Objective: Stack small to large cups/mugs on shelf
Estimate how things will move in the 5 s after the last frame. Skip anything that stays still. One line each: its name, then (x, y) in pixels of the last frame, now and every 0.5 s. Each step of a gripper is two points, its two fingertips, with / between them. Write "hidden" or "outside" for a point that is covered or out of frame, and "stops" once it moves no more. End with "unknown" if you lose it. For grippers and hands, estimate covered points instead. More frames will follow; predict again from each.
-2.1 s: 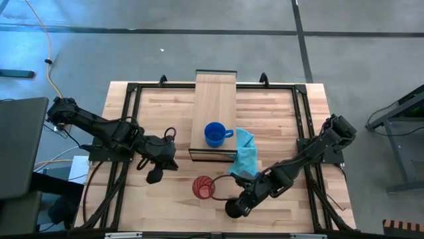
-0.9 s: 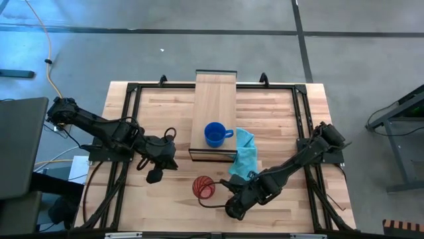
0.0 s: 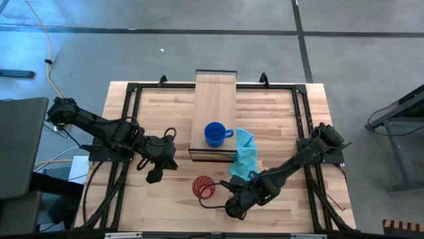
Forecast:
black tumbler: (233, 208) (235, 204) (238, 198) (230, 180) (225, 160) (218, 135) (213, 104) (214, 93) (216, 89) (219, 95) (222, 100)
robot's left gripper: (178, 168)/(177, 170) (178, 168)/(177, 169) (178, 167)/(178, 168) (181, 166)/(180, 168) (181, 166)/(180, 168) (182, 164)/(182, 165) (182, 163)/(182, 164) (183, 161)/(183, 163) stops
robot's right gripper: (237, 200)/(239, 197) (239, 198)/(239, 198) (244, 192)/(244, 192) (239, 168)/(239, 168) (234, 147)/(234, 147) (229, 123)/(229, 123) (226, 93)/(226, 93) (232, 73)/(232, 73) (227, 79)/(227, 79) (229, 87)/(229, 87) (232, 91)/(232, 91)

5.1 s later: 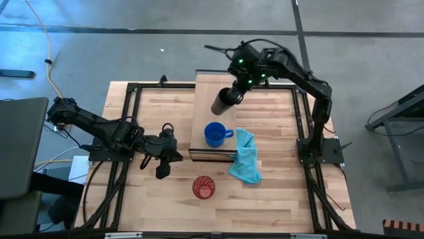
black tumbler: (223, 102) (218, 106) (219, 108) (217, 110) stops
robot's right gripper: (231, 92)/(231, 92) (225, 95)/(225, 95) (226, 98)/(226, 98) (223, 101)/(223, 101) (222, 103)/(222, 103) (222, 102)/(222, 102) (222, 102)/(222, 102) (222, 104)/(223, 102) stops

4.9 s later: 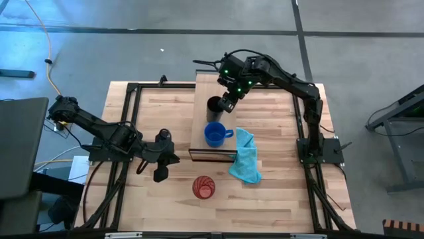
robot's left gripper: (180, 160)/(180, 162) (180, 160)/(180, 162) (180, 160)/(180, 162) (181, 163)/(181, 164) (190, 163)/(190, 165) (196, 177)/(196, 178) (198, 173)/(198, 175) (197, 175)/(197, 177) (197, 174)/(197, 177) (195, 170)/(197, 181) (193, 179)/(197, 188)
robot's right gripper: (224, 103)/(226, 100) (223, 103)/(226, 99) (219, 98)/(222, 94) (243, 76)/(244, 71) (283, 92)/(283, 85) (287, 110)/(285, 103) (288, 117)/(286, 110) (293, 119)/(291, 112) stops

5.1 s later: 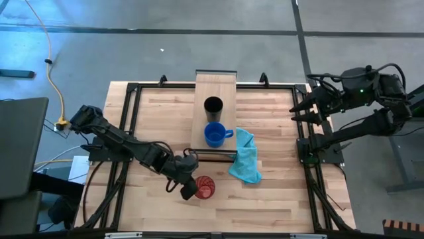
red translucent cup: (203, 187) (203, 187) (203, 187) (203, 187) (204, 190) (202, 191) (197, 181) (189, 155) (182, 131) (165, 106) (146, 81)
robot's left gripper: (193, 180)/(198, 188) (193, 179)/(199, 187) (193, 179)/(200, 186) (194, 179)/(200, 185) (197, 181)/(197, 181) (194, 183)/(195, 183) (190, 170)/(190, 170) (178, 145)/(178, 145) (167, 122)/(167, 122) (151, 98)/(151, 98) (128, 73)/(128, 73)
robot's right gripper: (291, 119)/(289, 112) (291, 119)/(289, 113) (291, 119)/(289, 112) (291, 119)/(289, 112) (291, 119)/(290, 112) (291, 119)/(290, 113) (292, 120)/(290, 113) (291, 118)/(290, 111) (286, 115)/(285, 109) (278, 114)/(278, 108) (267, 116)/(267, 110)

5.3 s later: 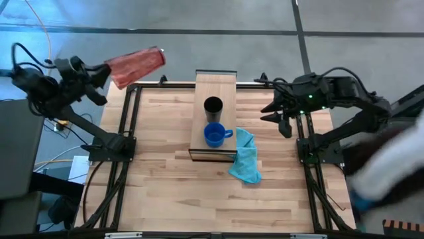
red translucent cup: (134, 66) (119, 59) (108, 56) (122, 57) (132, 57) (135, 71) (132, 64) (119, 51) (111, 40) (126, 39) (165, 44)
robot's left gripper: (115, 63)/(115, 63) (97, 52)/(97, 52) (87, 47)/(87, 47) (103, 47)/(103, 47) (115, 45)/(115, 45) (119, 58)/(119, 58) (114, 56)/(114, 56) (97, 44)/(97, 44) (92, 40)/(92, 40) (112, 38)/(112, 38) (153, 39)/(153, 39)
robot's right gripper: (260, 118)/(261, 112) (252, 114)/(252, 108) (250, 112)/(250, 106) (250, 111)/(250, 105) (250, 112)/(250, 105) (250, 112)/(250, 106) (250, 113)/(250, 107) (250, 113)/(250, 107) (251, 114)/(251, 108) (253, 121)/(252, 114) (255, 129)/(254, 122)

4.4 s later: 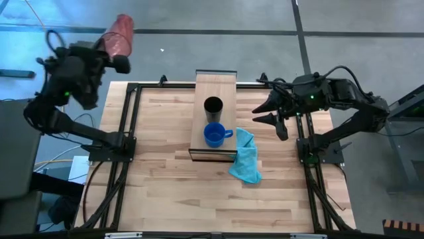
red translucent cup: (117, 38) (161, 44) (178, 44) (186, 45) (191, 50) (196, 55) (200, 60) (204, 65) (208, 70) stops
robot's left gripper: (103, 38)/(103, 38) (146, 39)/(146, 39) (165, 35)/(165, 35) (174, 34)/(174, 34) (185, 40)/(185, 40) (190, 43)/(190, 43) (193, 50)/(193, 50) (201, 57)/(201, 57) (204, 57)/(204, 57) (207, 61)/(207, 61) (207, 62)/(207, 62)
robot's right gripper: (252, 119)/(252, 113) (254, 127)/(253, 121) (256, 133)/(256, 126) (256, 131)/(255, 124) (255, 125)/(255, 119) (254, 122)/(255, 116) (255, 122)/(255, 116) (255, 123)/(255, 116) (256, 123)/(257, 117) (256, 126)/(256, 120) (252, 130)/(253, 124)

